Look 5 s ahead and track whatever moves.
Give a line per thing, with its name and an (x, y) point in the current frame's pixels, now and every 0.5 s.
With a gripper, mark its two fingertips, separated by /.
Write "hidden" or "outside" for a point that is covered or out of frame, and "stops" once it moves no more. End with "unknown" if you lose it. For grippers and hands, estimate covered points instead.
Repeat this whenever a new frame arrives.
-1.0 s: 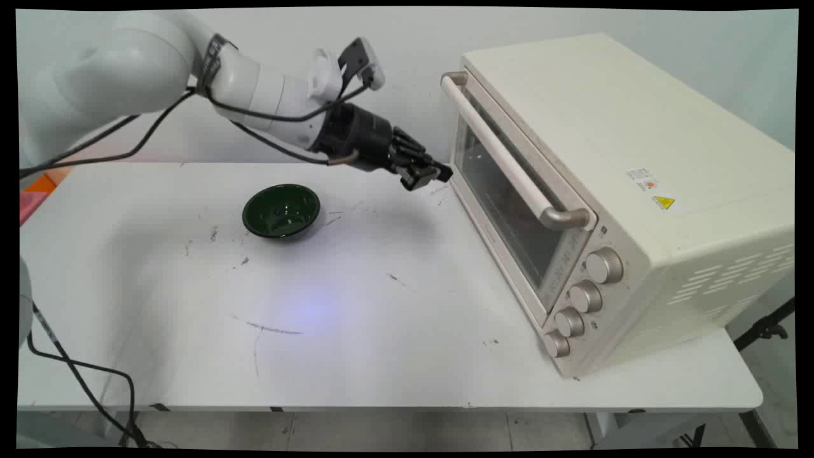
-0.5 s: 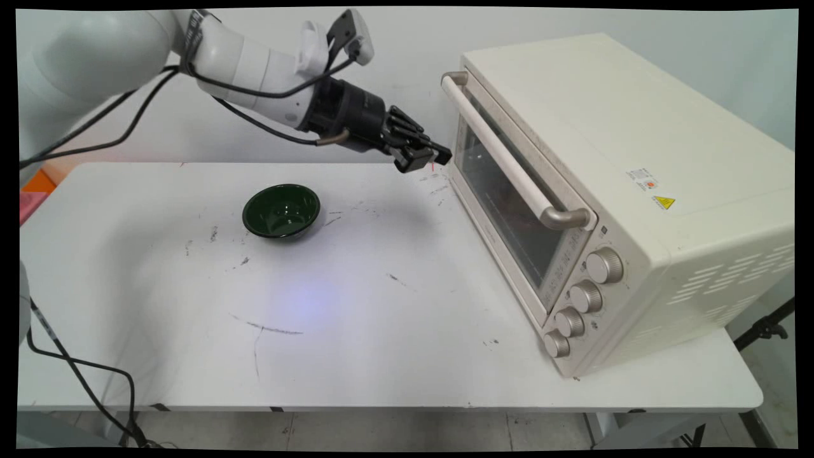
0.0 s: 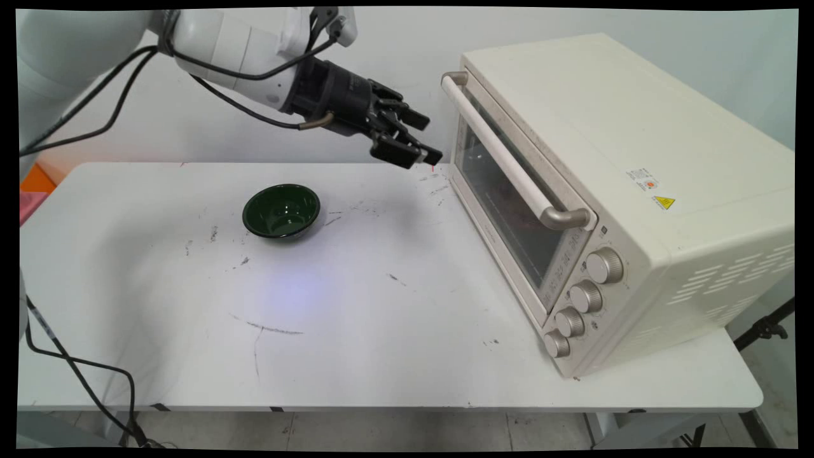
black robot gripper: (439, 159)/(426, 125) (427, 158)/(414, 116) (429, 149)/(415, 108) (446, 139)/(428, 100) (477, 132)/(454, 93) (496, 125)/(482, 100) (498, 120)/(489, 107) (503, 127)/(496, 118) (502, 132)/(495, 124) (497, 136)/(490, 129) (485, 142)/(479, 134)

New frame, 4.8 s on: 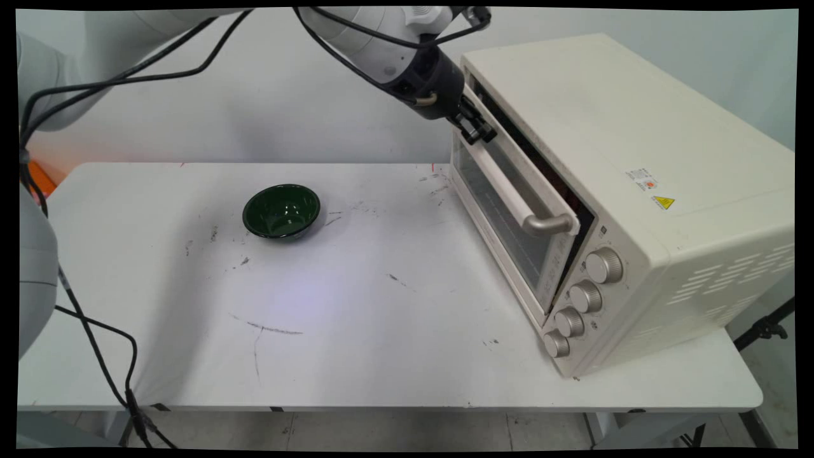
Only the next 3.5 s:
oven door with handle: (501, 192) (494, 193) (482, 198) (470, 204) (461, 211) (452, 218) (444, 225) (437, 233)
black robot gripper: (491, 139)/(485, 131) (476, 146)/(470, 138) (456, 157)/(449, 150) (439, 169)/(434, 162) (424, 182)/(419, 174) (408, 195)/(405, 187) (393, 208)/(390, 199) (381, 219)/(379, 210)

